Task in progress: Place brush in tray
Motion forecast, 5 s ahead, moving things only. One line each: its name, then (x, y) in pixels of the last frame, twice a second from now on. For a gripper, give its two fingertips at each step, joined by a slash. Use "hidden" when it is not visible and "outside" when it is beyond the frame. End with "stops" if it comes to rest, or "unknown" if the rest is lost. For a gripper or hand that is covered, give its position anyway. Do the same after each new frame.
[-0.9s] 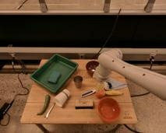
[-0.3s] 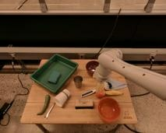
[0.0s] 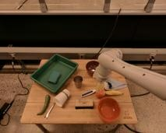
robot's right gripper: (96, 92)/(93, 79) (96, 92)/(93, 79) (96, 92)/(93, 79) (98, 92)/(94, 79) (104, 91)/(99, 78) (105, 90)/(99, 78) (106, 91)/(100, 79) (106, 91)/(100, 79) (105, 91)/(99, 80) (104, 92)/(99, 82) (103, 89)/(102, 87)

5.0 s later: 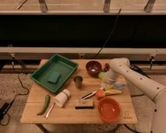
white brush with black bristles: (97, 91) (96, 90) (93, 86) (91, 80) (88, 76) (80, 73) (75, 71) (73, 71) (70, 71) (64, 70) (60, 70)
robot's right gripper: (103, 89)/(102, 87) (103, 85)/(103, 84) (100, 79)/(100, 79) (98, 74)/(97, 73) (95, 69)/(94, 69) (88, 65)/(88, 64) (82, 65)/(81, 64) (82, 65)/(81, 64) (78, 64)/(77, 63) (72, 63)/(72, 62) (70, 66)/(67, 61)

